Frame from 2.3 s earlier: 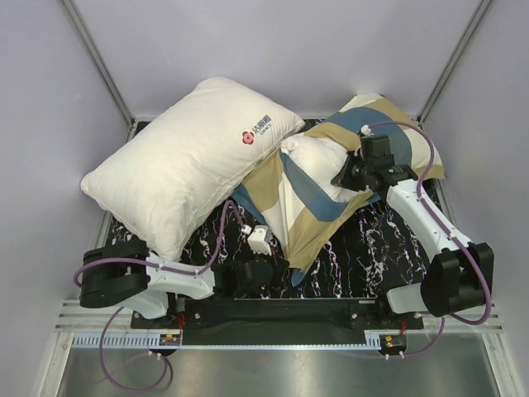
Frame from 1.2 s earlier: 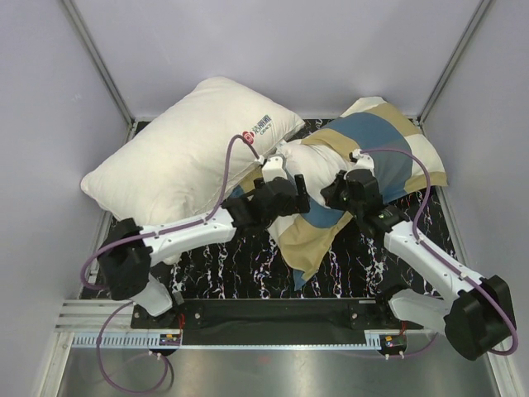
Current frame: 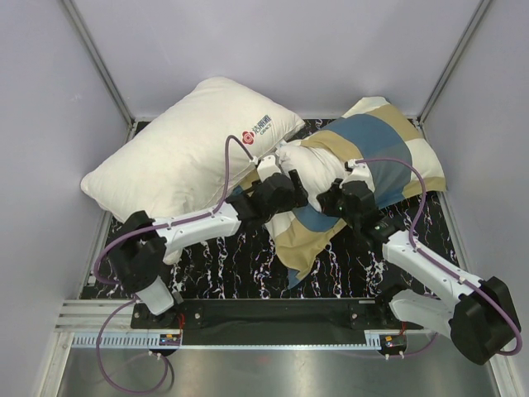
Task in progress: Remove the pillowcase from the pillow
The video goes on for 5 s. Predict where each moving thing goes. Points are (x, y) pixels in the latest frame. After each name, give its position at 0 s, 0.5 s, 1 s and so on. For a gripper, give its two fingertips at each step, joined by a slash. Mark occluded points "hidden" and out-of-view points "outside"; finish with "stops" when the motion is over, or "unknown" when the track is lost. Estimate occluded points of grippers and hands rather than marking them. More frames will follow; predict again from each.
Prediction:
blue, tan and cream pillowcase: (347, 180) (347, 180) (341, 175) (344, 174) (345, 175) (345, 176) (340, 177) (334, 177) (327, 178) (325, 183) (326, 187)
white inner pillow: (358, 159) (357, 159) (351, 155) (355, 154) (353, 156) (351, 158) (345, 159) (338, 160) (330, 159) stops
robot's left gripper: (282, 198)/(305, 192) (294, 197)/(296, 197) (279, 213)/(279, 213) (286, 205)/(293, 203) (284, 199)/(305, 196) (284, 199)/(287, 199) (279, 204)/(279, 204) (269, 211)/(269, 211) (268, 218)/(268, 218) (270, 218)/(270, 218) (280, 219)/(280, 219)
robot's right gripper: (319, 198)/(319, 198) (317, 200)/(317, 200) (324, 192)/(324, 192) (329, 190)/(329, 190) (312, 196)/(312, 196) (305, 200)/(305, 200) (301, 201)/(301, 201) (298, 202)/(298, 202) (305, 200)/(305, 200) (310, 191)/(310, 191) (319, 185)/(319, 185)

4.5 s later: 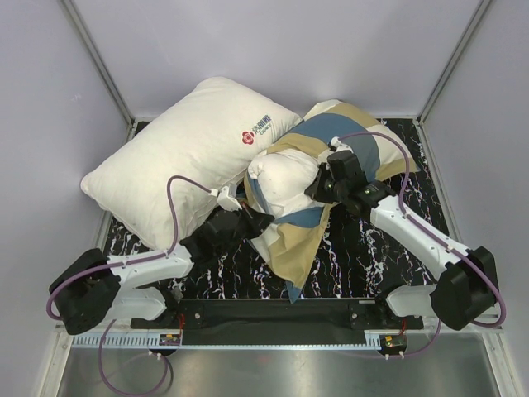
blue, tan and cream pillowcase: (325, 184) (326, 187) (328, 190) (333, 194) (345, 201) (352, 213) stops
white inner pillow: (328, 160) (331, 159) (335, 158) (343, 163) (358, 179) (363, 199) (358, 206) (356, 205) stops
robot's left gripper: (271, 218)/(271, 218) (281, 218)/(281, 218) (289, 218)/(289, 218) (297, 221)/(297, 221) (285, 229)/(285, 229) (279, 230)/(279, 230) (266, 234)/(266, 234) (264, 236)/(264, 236) (263, 237)/(263, 237) (261, 237)/(261, 237) (258, 237)/(258, 237)
robot's right gripper: (310, 191)/(310, 191) (320, 184)/(320, 184) (325, 178)/(325, 178) (330, 179)/(330, 179) (324, 215)/(324, 215) (309, 231)/(322, 230) (253, 222)/(279, 209) (250, 237)/(277, 225) (265, 231)/(291, 224) (257, 230)/(284, 223) (266, 231)/(283, 228)

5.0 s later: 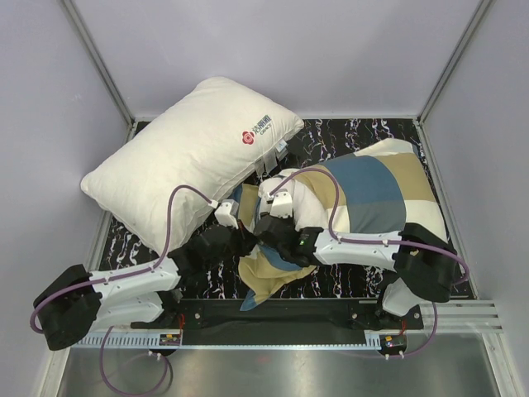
blue, tan and cream pillowcase: (349, 215) (349, 213) (364, 189) (376, 169) (374, 175) (373, 182) (370, 188) (364, 196) (378, 192) (388, 187) (386, 187)
white inner pillow: (353, 203) (354, 198) (378, 174) (397, 155) (392, 159) (387, 164) (382, 172) (377, 182) (394, 181) (406, 179) (406, 179)
robot's left gripper: (258, 237)/(258, 237) (260, 235)/(260, 235) (265, 231)/(265, 231) (258, 263)/(258, 263) (297, 212)/(321, 217) (305, 206)/(321, 207) (304, 215)/(304, 215) (292, 224)/(292, 224) (280, 230)/(280, 230) (261, 256)/(261, 256) (291, 219)/(315, 227)
robot's right gripper: (268, 231)/(282, 228) (280, 221)/(280, 221) (290, 200)/(290, 200) (332, 156)/(332, 156) (329, 170)/(329, 170) (320, 181)/(320, 181) (315, 188)/(315, 188) (310, 193)/(310, 193) (310, 194)/(310, 194) (340, 177)/(340, 177) (339, 177)/(339, 177)

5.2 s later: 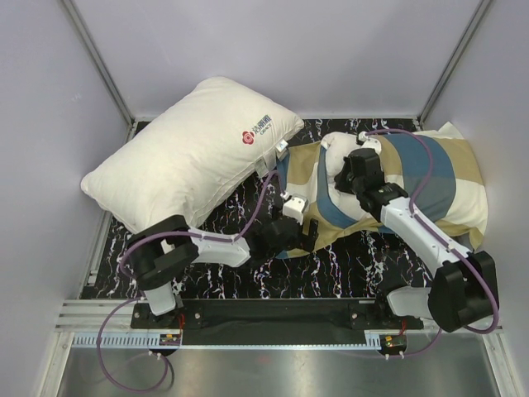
blue, tan and cream pillowcase: (386, 187) (385, 187) (384, 187) (381, 184) (379, 186) (380, 199) (382, 204) (382, 208) (378, 211) stops
white inner pillow: (406, 179) (405, 180) (404, 181) (406, 180) (412, 181) (415, 186) (409, 189) (403, 192) stops
robot's left gripper: (293, 222)/(317, 232) (305, 214)/(316, 220) (300, 232)/(300, 232) (292, 228)/(292, 228) (262, 229)/(262, 229) (285, 205)/(299, 210) (329, 200)/(350, 205) (325, 206)/(325, 206) (315, 214)/(315, 214) (321, 210)/(321, 210) (321, 208)/(321, 208)
robot's right gripper: (339, 179)/(339, 179) (339, 181)/(339, 181) (343, 179)/(343, 179) (351, 176)/(351, 176) (376, 174)/(376, 174) (356, 205)/(356, 205) (348, 207)/(348, 207) (348, 209)/(348, 209) (351, 206)/(351, 206) (364, 193)/(364, 193) (370, 183)/(370, 183)

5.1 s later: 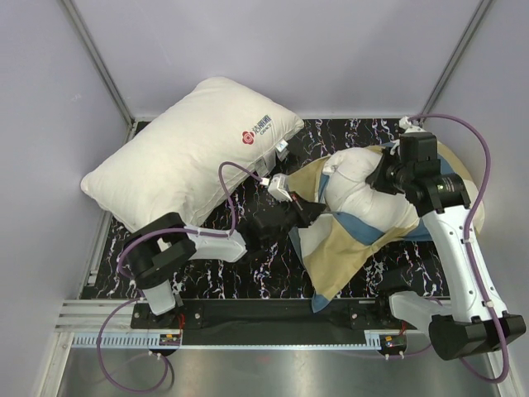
blue, tan and cream pillowcase: (377, 214) (362, 217) (356, 223) (359, 223) (369, 215) (372, 209) (369, 207) (357, 207) (335, 207) (336, 205) (347, 204)
white inner pillow: (402, 189) (373, 203) (369, 208) (378, 205) (388, 198) (391, 194) (385, 193) (370, 188) (342, 173) (333, 170) (337, 170)
robot's left gripper: (322, 207)/(322, 207) (291, 235)/(291, 235) (292, 239)/(292, 239) (300, 229)/(300, 229) (327, 195)/(327, 195) (333, 197)/(333, 197) (329, 202)/(329, 202) (298, 216)/(298, 216) (299, 226)/(299, 226) (328, 237)/(328, 237) (344, 245)/(344, 245)
robot's right gripper: (372, 179)/(372, 179) (442, 104)/(442, 104) (381, 164)/(383, 164) (342, 215)/(363, 211) (341, 223)/(362, 216) (334, 218)/(357, 212) (326, 220)/(333, 219) (330, 218)/(330, 218) (330, 204)/(330, 204) (332, 194)/(332, 194) (346, 192)/(346, 192)

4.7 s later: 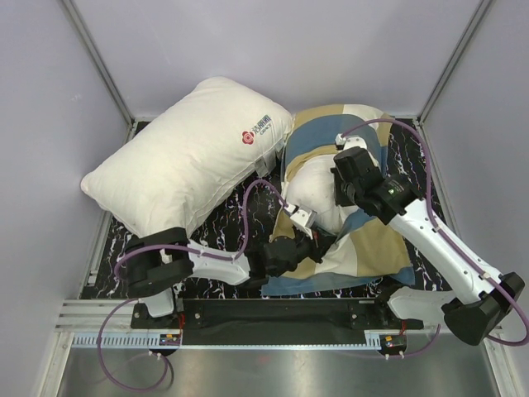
blue, tan and cream pillowcase: (341, 203) (352, 205) (361, 202) (363, 198) (360, 193) (333, 189) (316, 185) (308, 183) stops
white inner pillow: (334, 170) (340, 171) (347, 169) (353, 168) (353, 164) (331, 159) (323, 152) (318, 149) (318, 149) (319, 151) (317, 154)
robot's left gripper: (337, 240)/(337, 240) (349, 246)/(349, 246) (359, 239)/(359, 239) (369, 236)/(369, 236) (373, 235)/(373, 235) (317, 227)/(318, 227) (302, 261)/(318, 276) (297, 214)/(321, 234) (304, 198)/(311, 203) (306, 209)/(306, 209) (294, 217)/(294, 218)
robot's right gripper: (338, 192)/(338, 192) (350, 189)/(350, 189) (361, 176)/(361, 176) (369, 166)/(369, 166) (372, 162)/(372, 162) (340, 169)/(340, 169) (307, 169)/(307, 169) (299, 171)/(299, 171) (299, 174)/(299, 174) (300, 180)/(300, 180) (295, 185)/(295, 185)

